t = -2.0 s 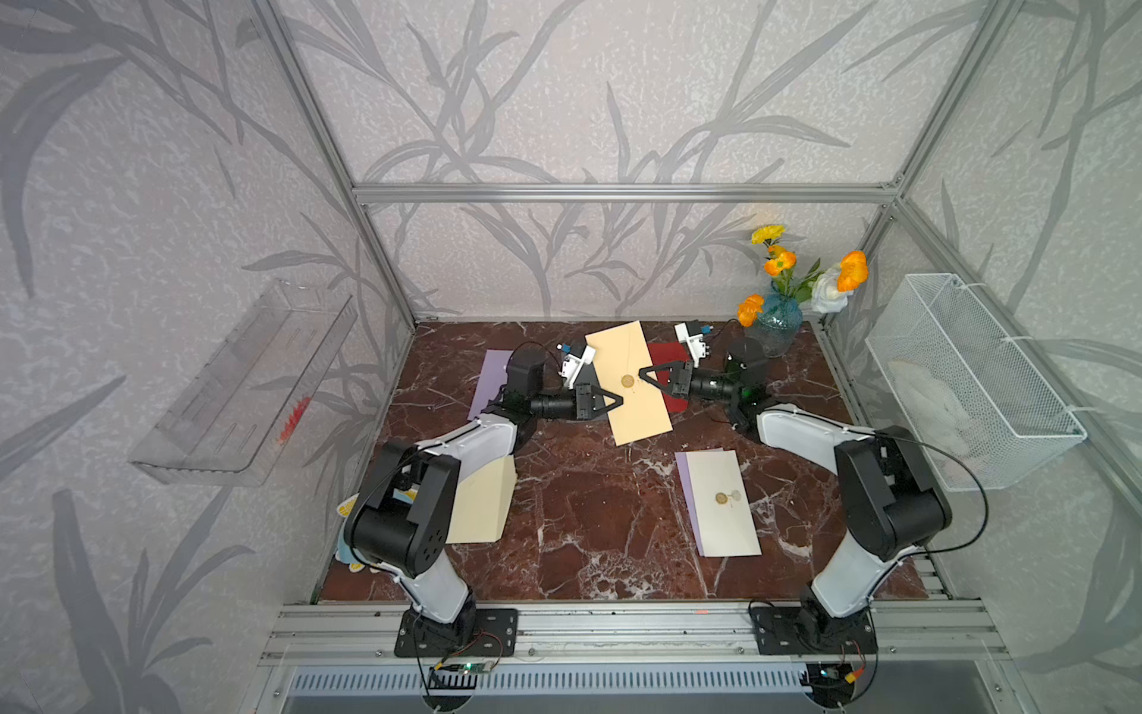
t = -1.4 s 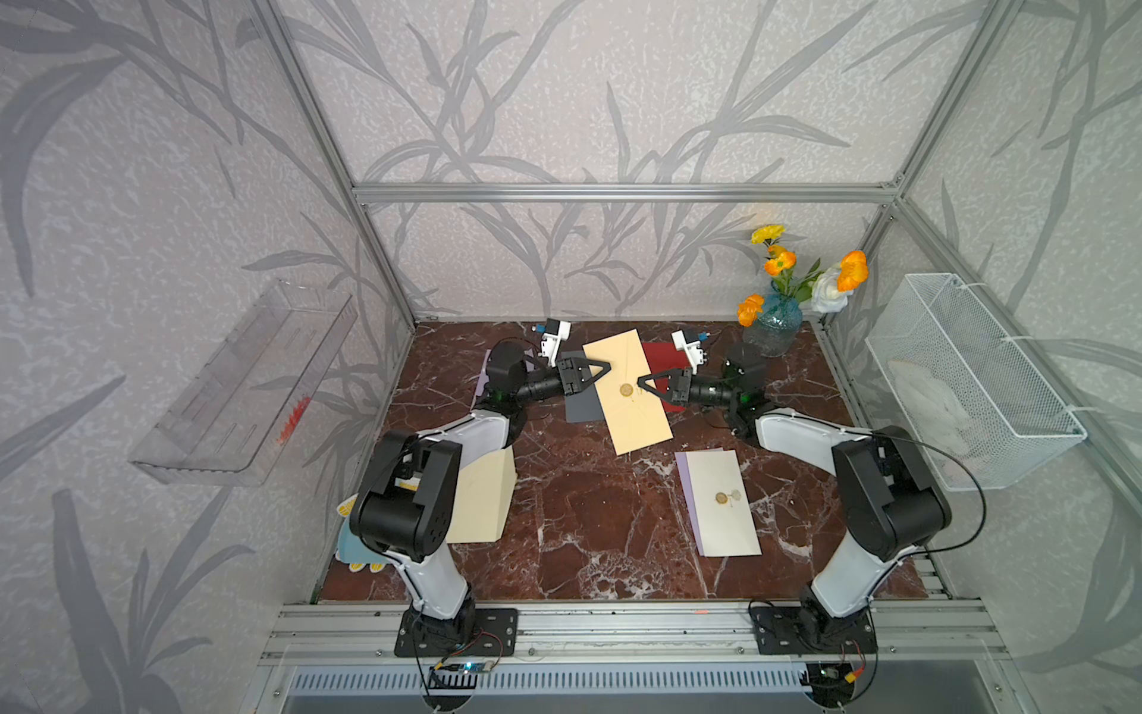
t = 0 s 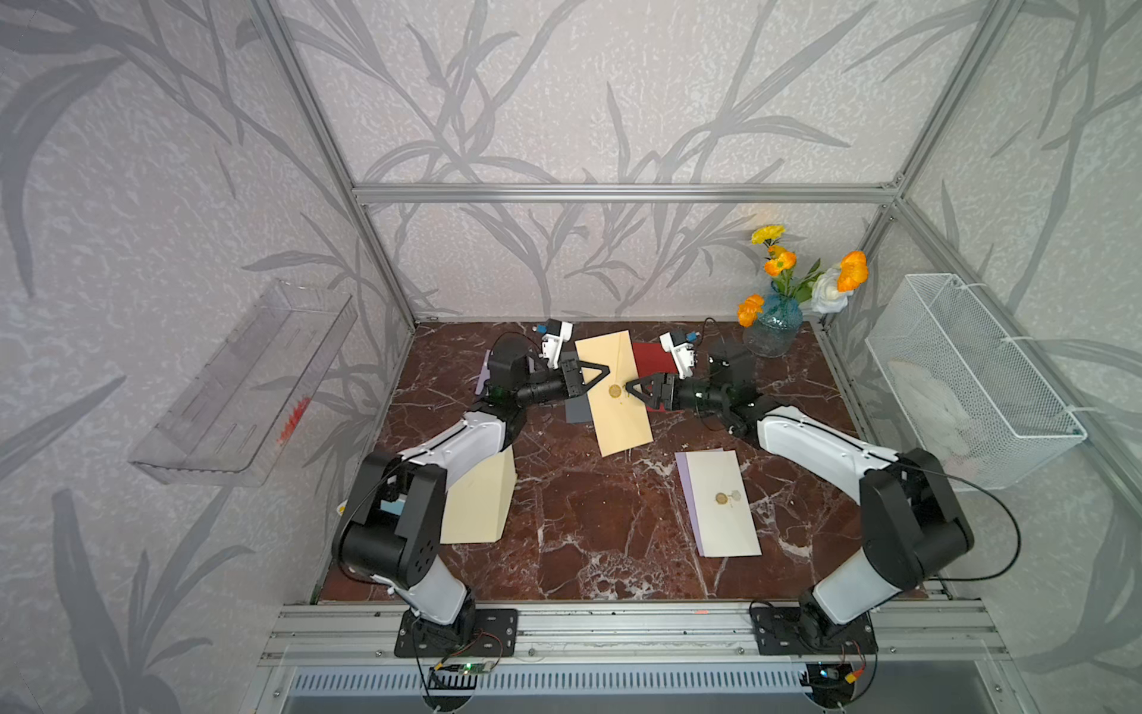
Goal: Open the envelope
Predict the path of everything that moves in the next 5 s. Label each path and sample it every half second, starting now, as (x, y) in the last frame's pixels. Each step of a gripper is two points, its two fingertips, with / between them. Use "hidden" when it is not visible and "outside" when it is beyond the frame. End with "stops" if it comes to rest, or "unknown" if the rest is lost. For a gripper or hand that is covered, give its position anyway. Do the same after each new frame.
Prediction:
tan envelope: (614, 393) (600, 407) (591, 410) stops
robot's left gripper: (608, 371)/(609, 370) (594, 383)/(594, 383) (586, 388)/(586, 388) (582, 388)/(582, 388) (580, 385)/(580, 384) (576, 388)/(577, 388) stops
robot's right gripper: (626, 387)/(637, 386) (616, 410)/(638, 397) (598, 429)/(621, 410) (598, 429)/(622, 410) (598, 434)/(621, 416) (602, 430)/(625, 413) (605, 424)/(629, 406) (603, 418)/(628, 398) (604, 412)/(630, 391) stops

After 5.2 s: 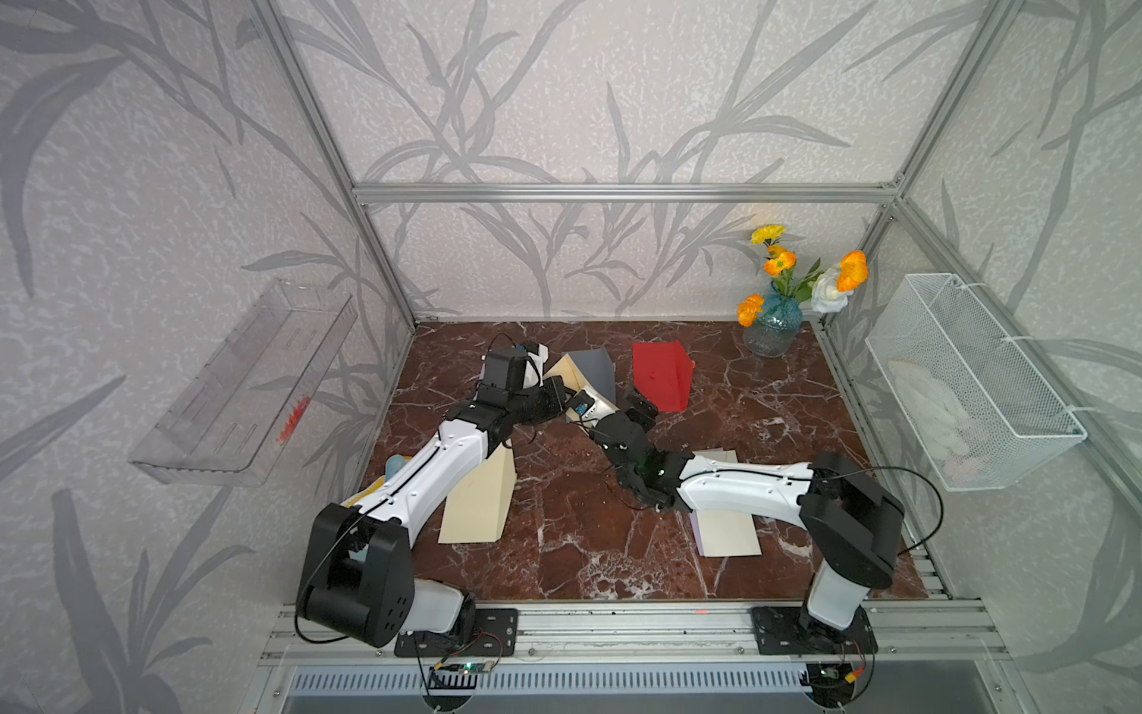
tan envelope: (587, 409) (589, 412) (594, 419) (596, 416) (601, 414) (606, 413) (603, 398) (602, 390) (604, 396) (606, 405) (604, 409)
robot's left gripper: (577, 397)/(577, 396) (580, 399)/(581, 399) (582, 405)/(583, 405) (584, 403)/(584, 402) (597, 405)/(598, 404) (602, 402)/(602, 402) (602, 395)/(603, 395) (606, 389)/(606, 389) (599, 393)/(600, 393) (590, 393)/(591, 393) (586, 397)/(586, 397)
robot's right gripper: (605, 406)/(632, 383) (607, 402)/(635, 380) (611, 398)/(639, 377) (628, 396)/(659, 377) (633, 397)/(666, 380) (635, 392)/(669, 379) (631, 398)/(665, 385) (623, 404)/(654, 390) (635, 398)/(669, 384) (648, 406)/(682, 392) (648, 409)/(671, 397)

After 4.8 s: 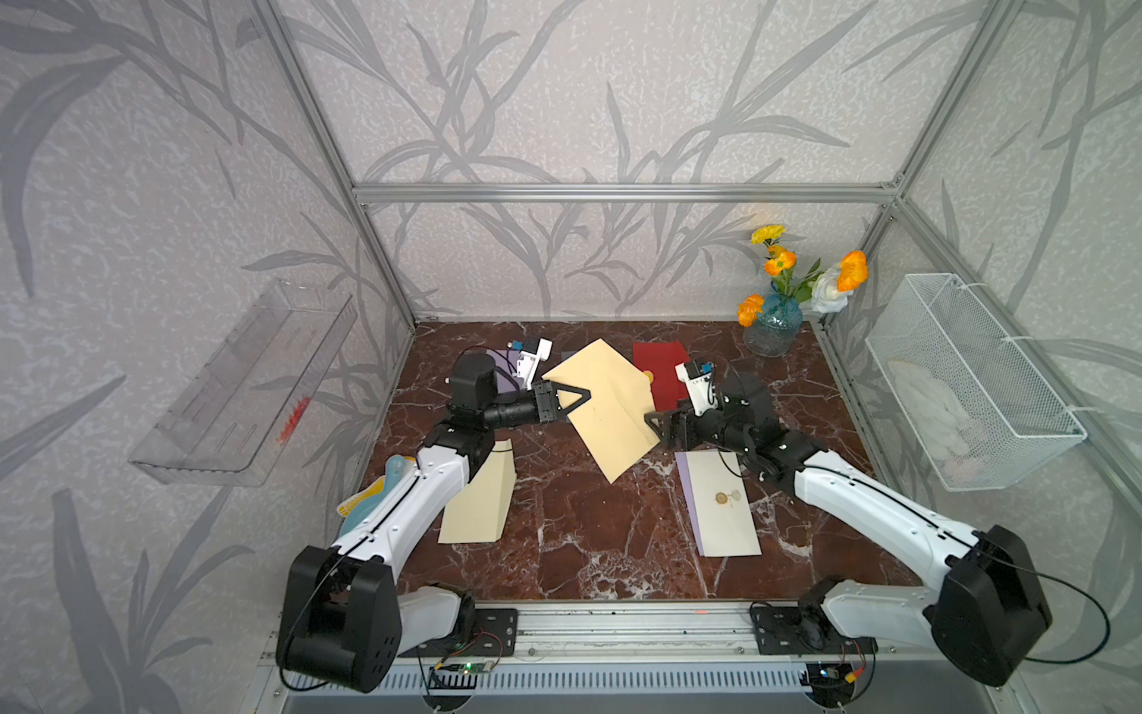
tan envelope: (607, 409) (600, 409) (603, 409) (602, 414) (600, 406) (598, 417) (589, 446) (575, 468) (569, 477) stops
robot's left gripper: (588, 395)/(588, 394) (582, 395)/(582, 395) (582, 394)/(582, 394) (582, 399)/(582, 399) (568, 406)/(578, 402) (535, 405)/(555, 399) (521, 401)/(544, 394) (510, 399)/(534, 389) stops
robot's right gripper: (646, 417)/(674, 404) (640, 412)/(655, 400) (634, 408)/(638, 403) (630, 409)/(630, 409) (627, 406)/(627, 406) (629, 400)/(629, 400) (604, 440)/(604, 440) (591, 471)/(591, 471) (587, 480)/(587, 480) (583, 485)/(584, 486) (583, 482)/(591, 490)

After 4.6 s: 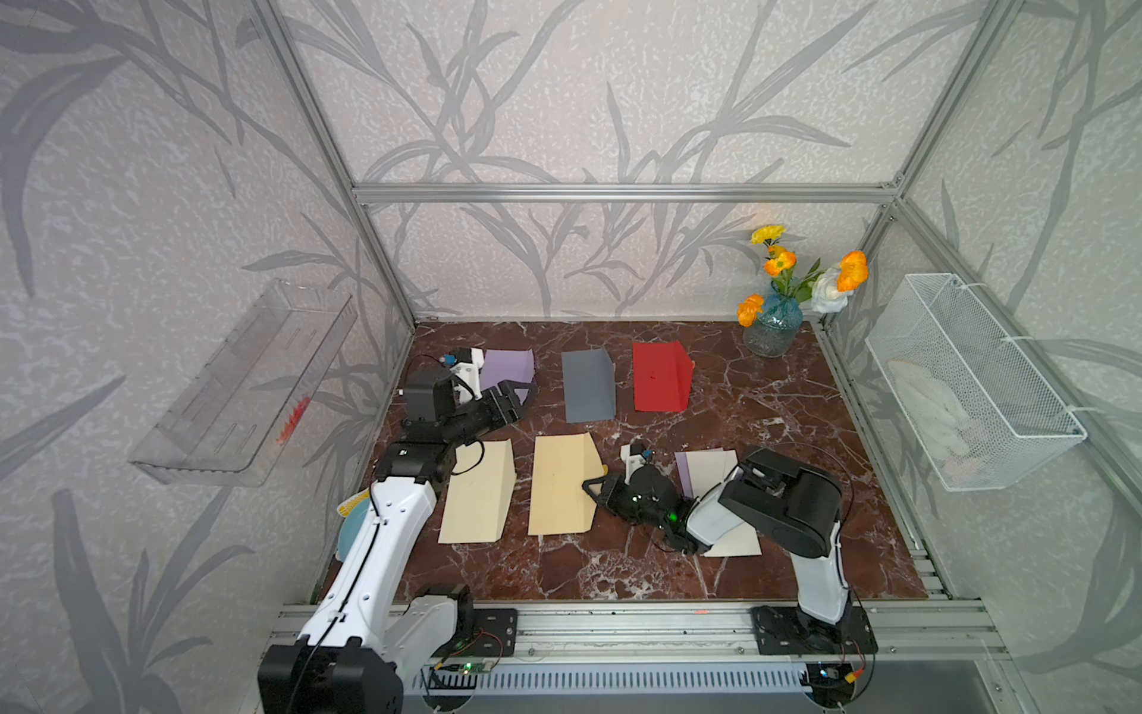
robot's left gripper: (512, 399)/(534, 388) (512, 399)/(534, 388) (528, 399)/(546, 388) (593, 407)/(609, 401) (631, 426)/(647, 421) (660, 433)/(675, 428) (667, 445)/(681, 439) (668, 448)/(683, 442) (666, 452)/(681, 446) (660, 462)/(675, 456) (656, 460)/(671, 455)
robot's right gripper: (582, 485)/(585, 487) (589, 482)/(599, 490) (636, 455)/(660, 463) (681, 420)/(711, 427) (701, 452)/(731, 462) (713, 474)/(745, 490) (704, 453)/(729, 472) (707, 460)/(734, 479) (711, 479)/(738, 499) (700, 470)/(725, 490) (709, 469)/(736, 486)

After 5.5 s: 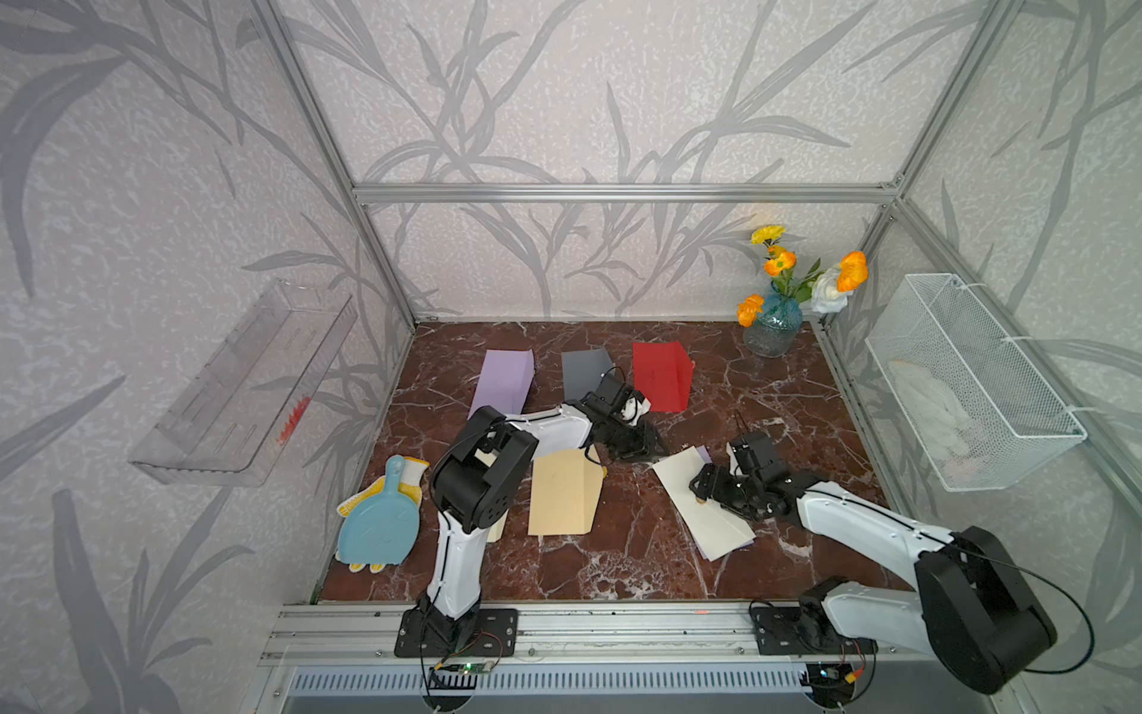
white envelope with gold seal: (703, 503) (698, 497) (692, 491) (687, 486) (686, 485) (684, 482) (679, 476) (678, 470) (677, 462) (669, 441) (661, 420)
robot's left gripper: (653, 458)/(669, 454) (644, 476)/(660, 471) (651, 471)/(666, 464) (662, 458)/(675, 451) (650, 462)/(666, 456) (643, 458)/(660, 453) (649, 452)/(666, 446) (658, 446)/(670, 442) (665, 451)/(670, 448) (670, 451)/(671, 451) (673, 438)/(674, 437)
robot's right gripper: (689, 485)/(716, 499) (680, 473)/(704, 487) (679, 473)/(703, 487) (675, 468)/(697, 482) (674, 467)/(696, 481) (673, 466)/(695, 480) (669, 464)/(690, 478) (668, 463)/(689, 477) (665, 461)/(685, 474) (664, 461)/(684, 472) (667, 477)/(691, 482)

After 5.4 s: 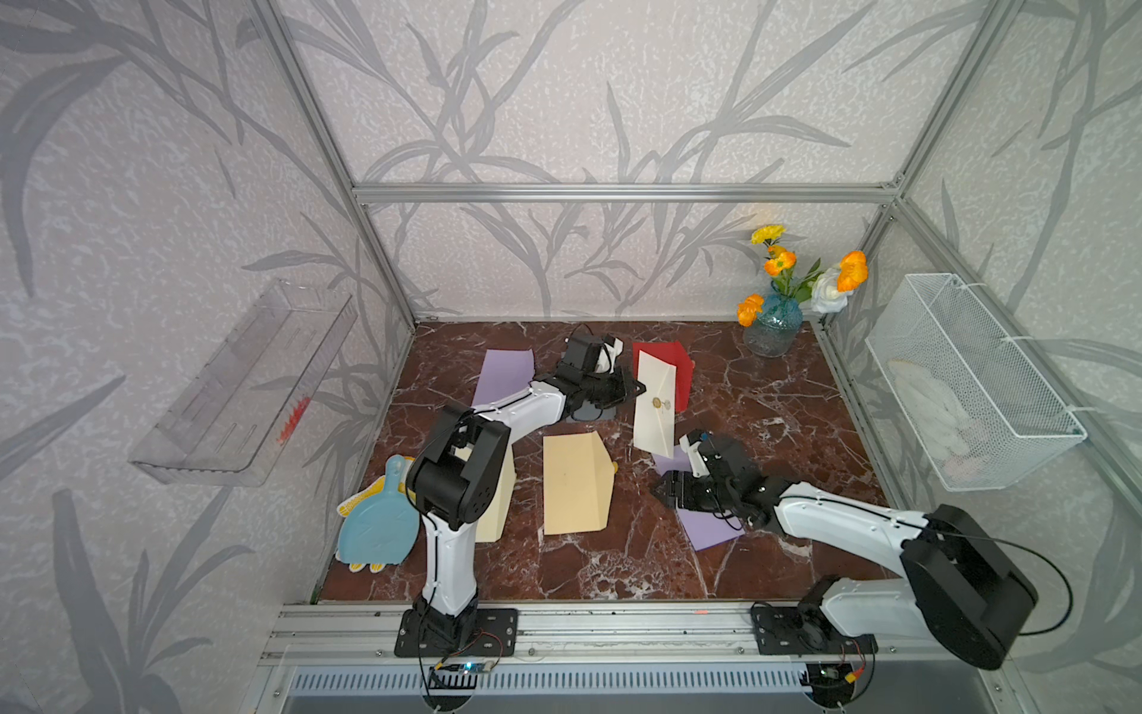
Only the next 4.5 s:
white envelope with gold seal: (655, 403) (636, 394) (627, 390) (625, 387) (621, 386) (617, 386) (617, 386) (619, 390) (615, 391) (608, 391)
purple envelope with gold seal: (698, 496) (696, 496) (710, 491) (719, 489) (719, 493) (728, 491) (749, 493) stops
robot's left gripper: (645, 390)/(646, 389) (621, 374)/(622, 374) (614, 376)/(614, 376) (612, 370)/(612, 370) (608, 371)/(609, 370) (605, 371)/(606, 371) (605, 370)/(605, 370) (606, 373)/(606, 372) (600, 380)/(601, 379) (593, 375)/(594, 374)
robot's right gripper: (650, 491)/(675, 494) (636, 491)/(660, 493) (666, 485)/(693, 490) (672, 480)/(698, 485) (647, 472)/(670, 476) (659, 471)/(685, 475) (691, 467)/(719, 475) (682, 445)/(708, 451) (630, 401)/(657, 397) (616, 405)/(646, 394)

